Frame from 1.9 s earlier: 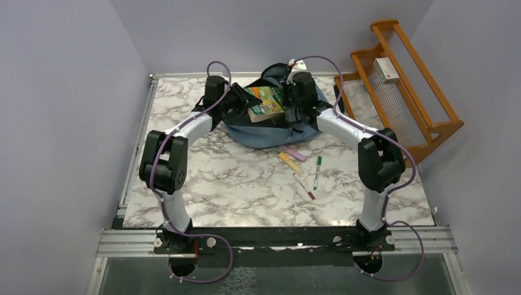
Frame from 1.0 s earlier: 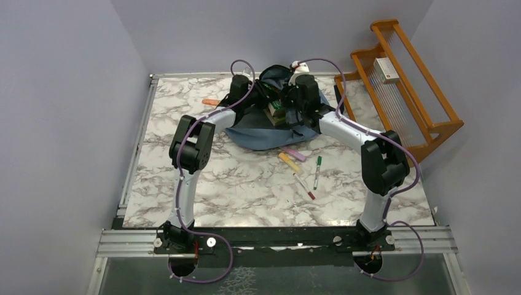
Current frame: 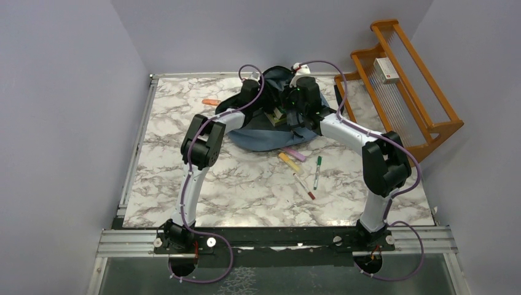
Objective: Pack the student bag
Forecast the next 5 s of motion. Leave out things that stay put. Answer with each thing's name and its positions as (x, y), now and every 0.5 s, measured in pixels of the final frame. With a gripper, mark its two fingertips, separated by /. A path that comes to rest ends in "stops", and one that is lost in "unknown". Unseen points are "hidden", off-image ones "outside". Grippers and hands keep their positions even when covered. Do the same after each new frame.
robot's left gripper: (281, 103)/(287, 97) (274, 105)/(287, 95) (264, 107)/(280, 98) (235, 107)/(253, 100) (214, 118)/(234, 112) (221, 122)/(227, 121) (224, 120)/(224, 120) (227, 117)/(227, 117) stops
robot's right gripper: (279, 95)/(279, 95) (280, 94)/(280, 94) (280, 96)/(280, 96) (275, 100)/(276, 100) (273, 104)/(274, 104) (269, 109)/(271, 108) (268, 106)/(275, 103) (285, 87)/(297, 83) (282, 99)/(292, 95) (284, 108)/(293, 104) (284, 105)/(295, 98)

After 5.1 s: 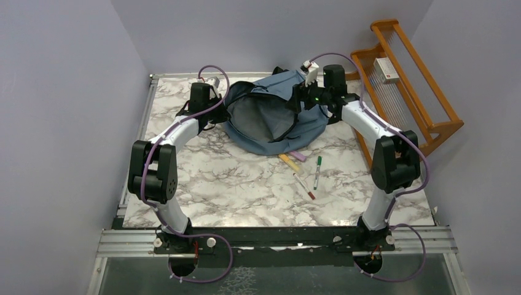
robot's left gripper: (230, 116)/(230, 116) (231, 117)/(231, 117) (230, 117)/(230, 117) (231, 120)/(231, 120) (230, 122)/(230, 122) (226, 122)/(227, 122) (223, 120)/(228, 120) (253, 111)/(262, 116) (282, 122)/(289, 131) (293, 128)/(296, 139) (299, 132)/(302, 144)
robot's right gripper: (284, 106)/(295, 99) (284, 106)/(286, 105) (282, 80)/(282, 80) (251, 109)/(251, 109) (247, 133)/(252, 126) (296, 124)/(307, 123) (316, 131)/(327, 138) (309, 129)/(318, 138) (306, 134)/(314, 143) (309, 135)/(309, 135) (309, 133)/(309, 133)

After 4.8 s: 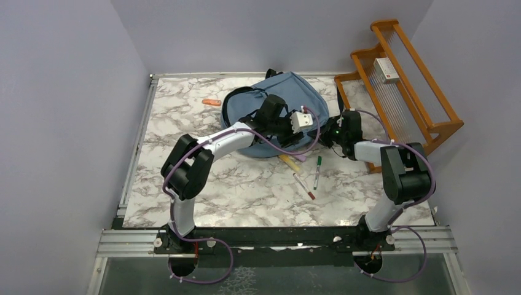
robot's left gripper: (297, 131)/(300, 142) (299, 132)/(301, 144) (300, 141)/(301, 142) (300, 140)/(300, 140) (299, 139)/(299, 140) (298, 138)/(299, 140) (298, 138)/(298, 139) (297, 136)/(298, 138) (296, 134)/(297, 138) (294, 133)/(297, 139) (296, 137)/(297, 138)

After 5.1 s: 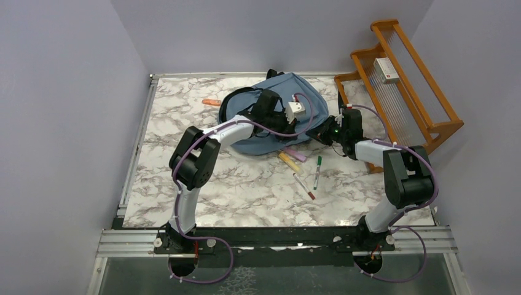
robot's left gripper: (296, 136)/(296, 137) (296, 136)/(296, 137) (294, 135)/(296, 137) (294, 134)/(295, 135) (287, 128)/(287, 128) (292, 125)/(295, 129) (293, 132)/(295, 136) (293, 136)/(295, 140) (294, 138)/(294, 138) (291, 134)/(291, 134) (280, 135)/(280, 135)

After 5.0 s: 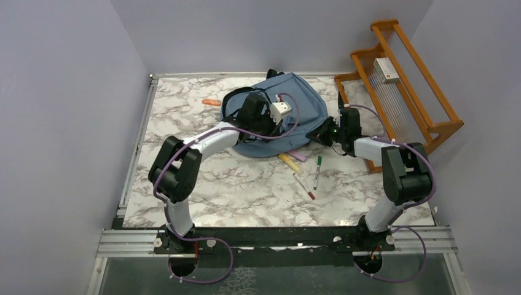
robot's left gripper: (280, 135)/(280, 135) (261, 135)/(261, 135) (241, 127)/(241, 127) (243, 121)/(243, 121) (241, 121)/(241, 121) (243, 121)/(243, 121) (244, 122)/(244, 122) (242, 121)/(242, 121) (229, 117)/(229, 117) (221, 112)/(221, 112) (225, 110)/(225, 110)
robot's right gripper: (308, 135)/(309, 135) (310, 133)/(311, 133) (314, 132)/(314, 132) (320, 118)/(328, 121) (277, 125)/(286, 119) (254, 136)/(258, 125) (249, 139)/(252, 128) (247, 137)/(247, 136) (255, 141)/(255, 140) (264, 149)/(264, 149) (257, 140)/(261, 132)

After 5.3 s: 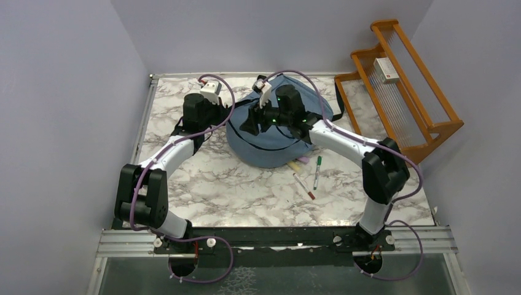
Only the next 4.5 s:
blue backpack: (278, 121) (278, 121) (277, 124) (275, 128) (274, 130) (274, 130) (273, 127) (264, 120) (262, 125) (263, 125)
robot's left gripper: (228, 110)/(228, 110) (230, 110)/(230, 110) (230, 111)/(230, 111) (232, 102)/(232, 102) (240, 96)/(240, 96) (247, 96)/(247, 96) (214, 73)/(232, 73) (181, 102)/(199, 92) (190, 109)/(209, 101) (238, 100)/(256, 108)
robot's right gripper: (240, 128)/(246, 122) (228, 143)/(235, 136) (233, 141)/(233, 141) (232, 150)/(232, 150) (234, 153)/(234, 153) (235, 151)/(235, 151) (233, 133)/(233, 133) (223, 112)/(223, 112) (231, 132)/(237, 127) (287, 114)/(297, 116)

